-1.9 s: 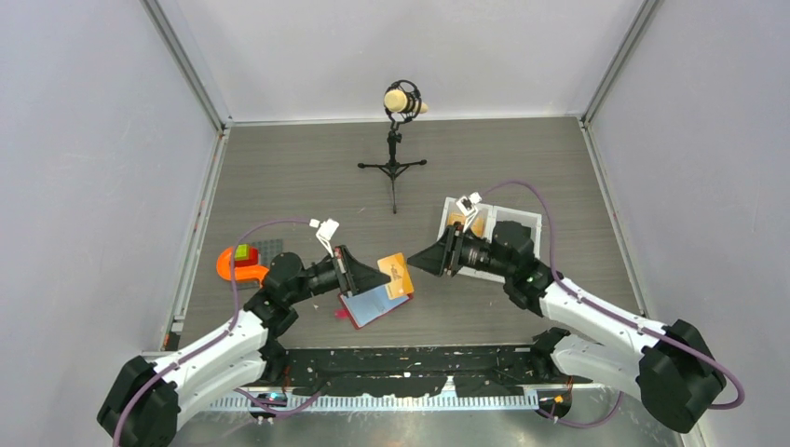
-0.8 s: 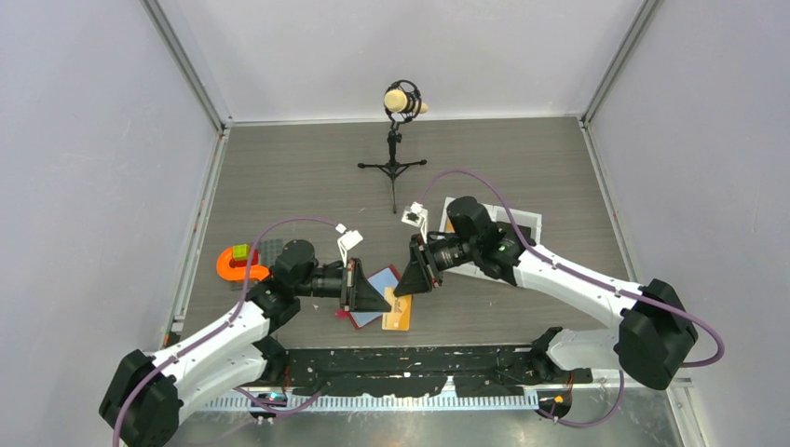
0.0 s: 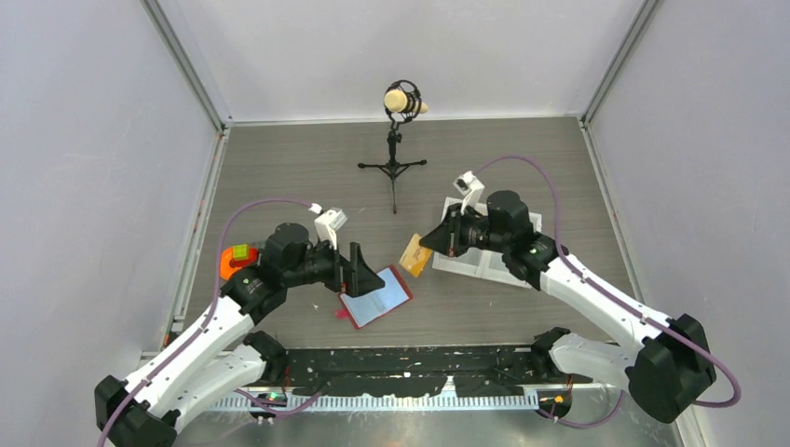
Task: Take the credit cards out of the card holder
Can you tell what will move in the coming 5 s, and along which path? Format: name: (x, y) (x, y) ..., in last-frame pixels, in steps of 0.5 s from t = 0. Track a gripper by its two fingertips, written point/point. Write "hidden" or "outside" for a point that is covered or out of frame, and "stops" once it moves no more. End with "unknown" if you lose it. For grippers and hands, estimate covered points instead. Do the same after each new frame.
orange credit card: (416, 256) (457, 222) (467, 217) (466, 220) stops
robot's left gripper: (361, 272)/(384, 282) (321, 262)/(354, 272) (295, 268)/(330, 278) (293, 268)/(329, 278) (293, 268)/(329, 279) (293, 269)/(329, 279) (293, 268)/(329, 279) (291, 268)/(327, 278) (280, 265)/(317, 274) (279, 265)/(316, 274) (273, 265)/(311, 273)
robot's right gripper: (421, 242)/(422, 242) (471, 209)/(472, 209) (480, 208)/(481, 208) (478, 213)/(478, 214) (477, 211)/(478, 212) (474, 205)/(480, 211) (486, 200)/(496, 207) (439, 217)/(455, 218) (361, 287)/(386, 276) (350, 306)/(374, 291) (349, 307)/(373, 292)

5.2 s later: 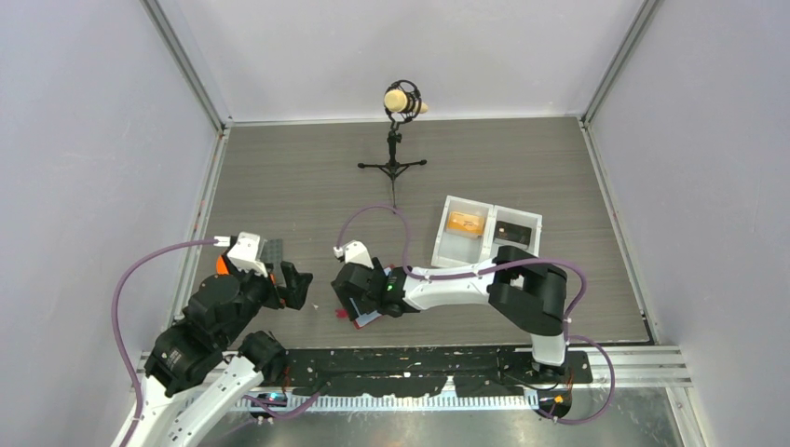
robot's left gripper: (273, 264)/(311, 273) (273, 264)/(311, 273) (283, 270)/(318, 273) (313, 294)/(340, 292) (327, 308)/(348, 304) (336, 306)/(350, 304) (345, 305)/(346, 305) stops
robot's right gripper: (350, 306)/(374, 292) (355, 302)/(373, 291) (360, 298)/(373, 292) (371, 288)/(384, 285) (385, 279)/(399, 276) (380, 282)/(395, 277) (359, 302)/(382, 291) stops

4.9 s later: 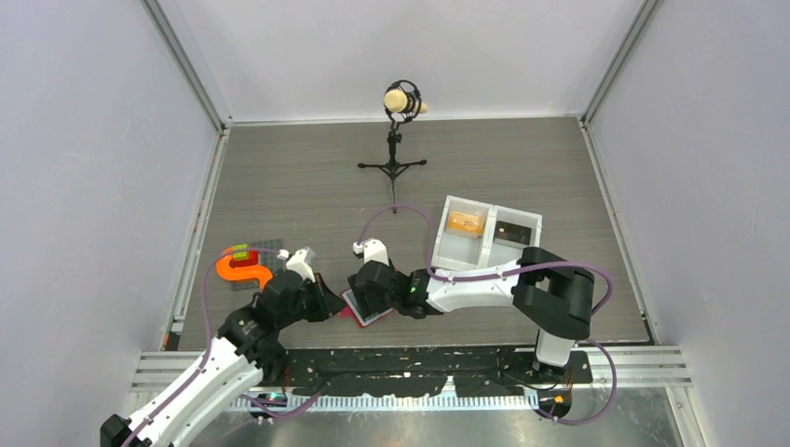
robot's right gripper: (359, 304)/(380, 293) (358, 305)/(380, 293) (356, 307)/(379, 294) (356, 308)/(379, 294) (360, 304)/(382, 292) (367, 298)/(389, 285) (366, 299)/(387, 284) (357, 310)/(378, 293) (362, 306)/(381, 292) (365, 300)/(385, 286) (381, 282)/(402, 270)

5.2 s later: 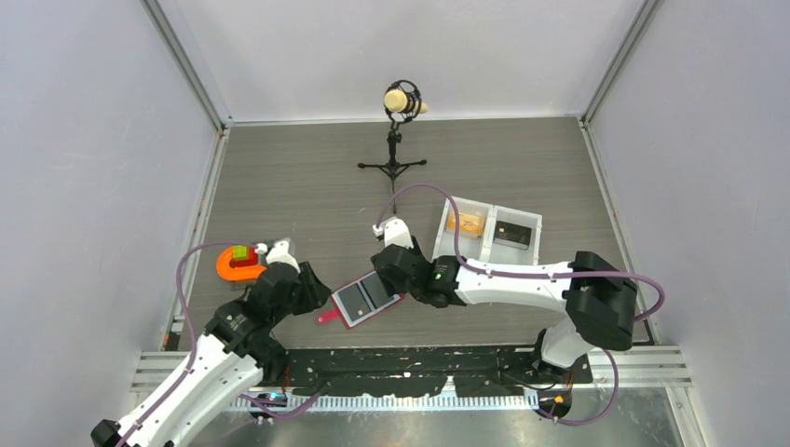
black credit card: (379, 289) (379, 289) (378, 289) (377, 290) (375, 292) (374, 293) (374, 293) (371, 295) (367, 298) stops
robot's left gripper: (317, 293)/(329, 290) (341, 290)/(352, 287) (351, 288)/(360, 286) (351, 291)/(360, 289) (352, 290)/(362, 288) (354, 290)/(363, 287) (358, 289)/(362, 287) (356, 290)/(356, 289) (353, 293)/(353, 292) stops
robot's right gripper: (388, 277)/(408, 266) (380, 276)/(391, 270) (380, 283)/(387, 279) (380, 285)/(386, 282) (379, 287)/(382, 286) (379, 288)/(382, 287) (380, 288)/(382, 287) (381, 287)/(384, 286) (383, 287)/(385, 286) (386, 288)/(388, 287) (380, 294)/(383, 293)

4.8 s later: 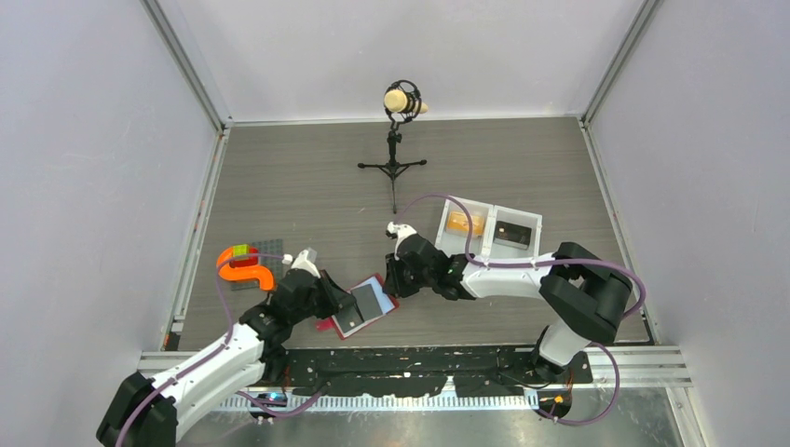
robot's right gripper: (384, 290)/(386, 289) (375, 296)/(377, 295) (377, 297)/(379, 297) (377, 297)/(379, 296) (377, 296)/(379, 295) (378, 294)/(380, 293) (380, 292)/(382, 291) (383, 289)/(386, 288) (369, 291)/(371, 289) stops

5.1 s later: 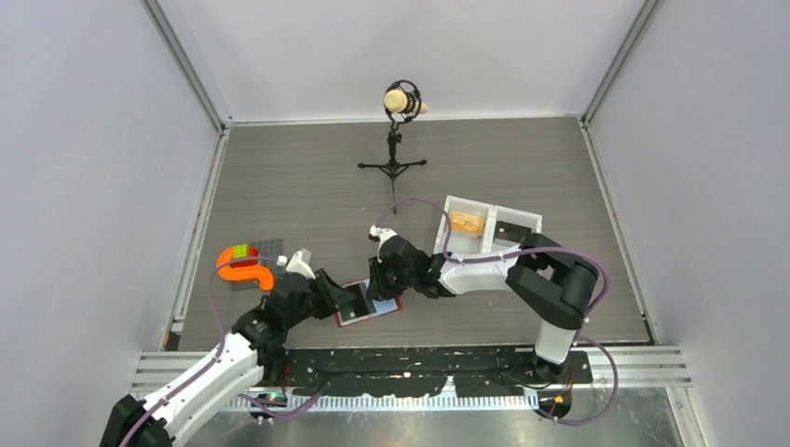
black credit card: (358, 300) (358, 299) (356, 297) (352, 293) (347, 285) (344, 283) (344, 286) (343, 288) (343, 290) (354, 287) (359, 282)
robot's left gripper: (348, 298)/(354, 295) (350, 294)/(355, 291) (352, 294)/(356, 292) (343, 287)/(344, 287) (336, 281)/(336, 281) (335, 280)/(335, 279) (337, 284)/(337, 283) (335, 285)/(335, 284) (335, 285)/(336, 284) (326, 288)/(338, 278) (324, 286)/(339, 284)
robot's right gripper: (368, 295)/(370, 294) (368, 295)/(370, 294) (367, 296)/(370, 295) (367, 296)/(370, 295) (367, 275)/(371, 272) (370, 292)/(373, 282) (354, 302)/(357, 286) (353, 310)/(355, 294) (351, 295)/(351, 294) (364, 276)/(365, 276) (372, 287)/(372, 287)

